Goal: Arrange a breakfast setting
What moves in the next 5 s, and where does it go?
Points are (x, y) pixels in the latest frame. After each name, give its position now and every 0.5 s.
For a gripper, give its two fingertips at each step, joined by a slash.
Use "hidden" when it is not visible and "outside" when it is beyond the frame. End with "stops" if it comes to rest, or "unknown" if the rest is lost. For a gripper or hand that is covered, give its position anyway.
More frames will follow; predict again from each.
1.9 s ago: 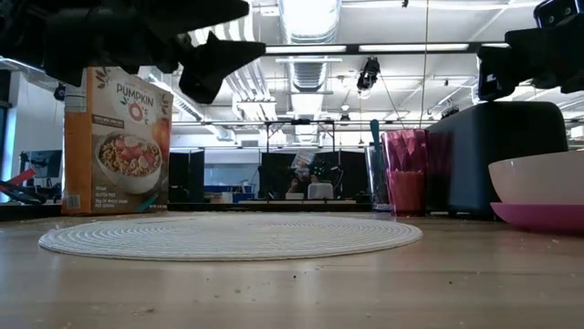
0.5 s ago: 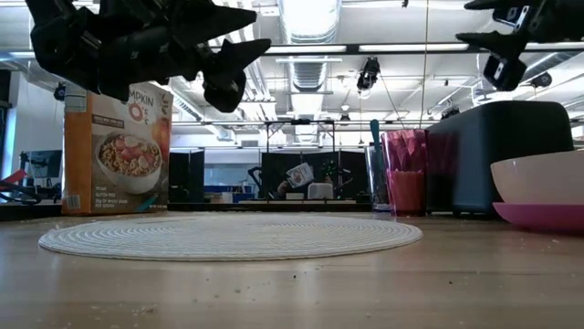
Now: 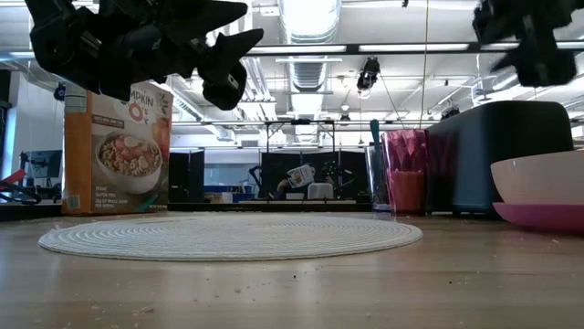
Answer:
pale pink bowl: (562, 186) (562, 186) (562, 186) (558, 186) (558, 186) (559, 186) (560, 186) (561, 185) (563, 184) (537, 158) (443, 136)
robot's left gripper: (257, 32)/(244, 12) (240, 32)/(224, 13) (219, 24)/(198, 4) (211, 20)/outside (211, 20)/(188, 0) (212, 21)/(189, 1) (212, 21)/(189, 1) (212, 23)/(189, 2) (214, 24)/(192, 4) (218, 24)/(198, 4) (223, 5)/outside
robot's right gripper: (482, 62)/(493, 81) (519, 108)/(539, 121) (520, 122)/(542, 133) (515, 138)/(533, 143) (514, 133)/(531, 135) (517, 146)/(534, 148) (509, 152)/(526, 154) (527, 168)/(542, 168) (544, 166)/(544, 166) (521, 118)/(521, 118) (418, 86)/(418, 86)

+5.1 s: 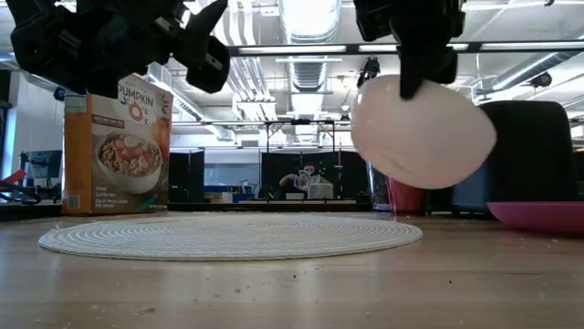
pale pink bowl: (422, 133) (378, 139) (353, 146) (358, 154) (362, 162) (356, 174) (345, 188) stops
robot's left gripper: (222, 1)/outside outside outside outside outside outside outside (197, 114)/(191, 94) (179, 109)/(169, 87) (193, 48)/(179, 22) outside
robot's right gripper: (408, 89)/(408, 89) (370, 91)/(370, 91) (381, 129)/(381, 129) (384, 125)/(384, 125) (384, 125)/(384, 125) (368, 105)/(363, 112) (363, 76)/(359, 86) (406, 66)/(404, 70) outside outside outside

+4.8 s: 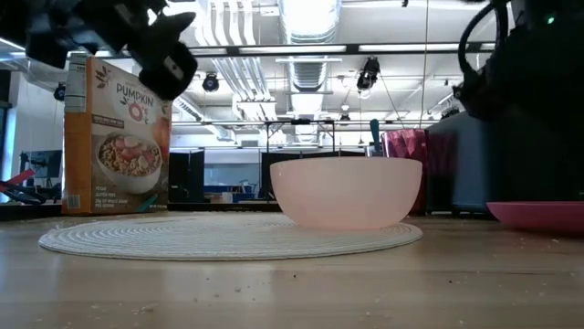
magenta plate: (559, 217) (560, 214) (560, 211) (553, 196) (517, 134) (481, 72) (446, 17) (417, 2) (393, 0) hidden hidden
robot's left gripper: (191, 11)/outside outside outside outside outside outside outside outside outside outside outside

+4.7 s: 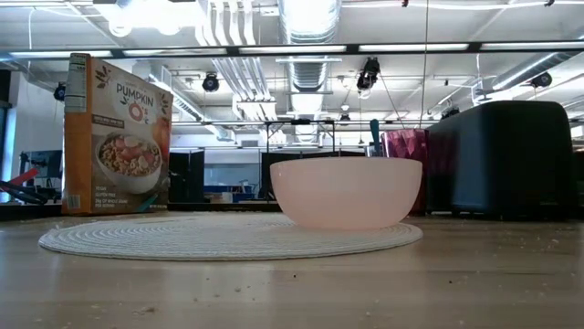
magenta plate: hidden hidden hidden (175, 123) (168, 159) (162, 195) (158, 213) stops
robot's left gripper: outside outside outside (144, 80)/(144, 80) (134, 132)/(133, 132) (125, 184)/(120, 184) (128, 180)/(113, 181) (157, 128)/(139, 125) (165, 113)/(152, 108) (150, 139)/(136, 135) (184, 149)/(170, 148)
robot's right gripper: outside outside outside (543, 7)/(524, 34) (561, 126)/(555, 133) (563, 135)/(559, 141) (564, 134)/(561, 140) (520, 99)/(515, 116) (423, 35)/(421, 60) (368, 91)/(369, 110) (357, 139)/(360, 143)

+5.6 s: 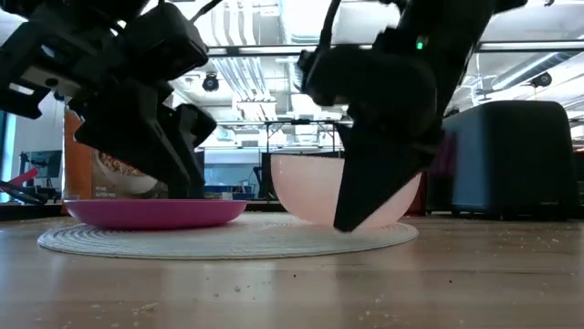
pale pink bowl: (345, 190) (344, 189) (366, 191) (390, 192) (406, 192) (419, 192) (442, 191) (455, 190) stops
magenta plate: (156, 213) (156, 213) (172, 214) (187, 215) (198, 216) (208, 216) (229, 216) (241, 216) stops
round white woven placemat: (228, 236) (229, 236) (258, 240) (288, 244) (308, 247) (324, 248) (352, 249) (367, 249) stops
robot's left gripper: (195, 186)/(184, 184) (191, 201)/(179, 201) (216, 195)/(207, 195) (269, 147)/(262, 147) (282, 167)/(281, 167) (266, 209)/(264, 209) (298, 218)/(296, 218) (304, 187)/(301, 186) (276, 132)/(272, 127) (211, 58)/(199, 48) (276, 21)/(270, 12)
robot's right gripper: (352, 211)/(355, 211) (361, 223)/(363, 222) (404, 223)/(406, 223) (458, 225)/(460, 224) (479, 227)/(480, 226) (482, 219)/(484, 219) (483, 213)/(485, 213) (502, 204)/(504, 204) (456, 107)/(456, 111) (422, 95)/(423, 95) (434, 110)/(436, 111)

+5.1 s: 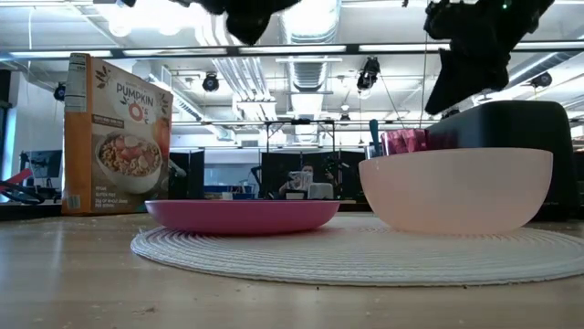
translucent pink cup: (405, 172) (405, 172) (405, 172) (405, 172) (405, 172) (405, 172) (405, 172) (405, 172) (406, 172) (408, 165) (384, 137)
robot's left gripper: outside outside (295, 24)/(284, 13) (299, 26)/(287, 15) outside outside outside outside outside stops
robot's right gripper: (432, 103)/(433, 104) (415, 65)/(417, 69) (406, 68)/(411, 71) (401, 88)/(409, 93) (413, 96)/(421, 97) (407, 115)/(413, 111) (406, 121)/(414, 118) (405, 129)/(414, 126) (409, 140)/(412, 138) (411, 137)/(411, 137) (387, 102)/(387, 102)

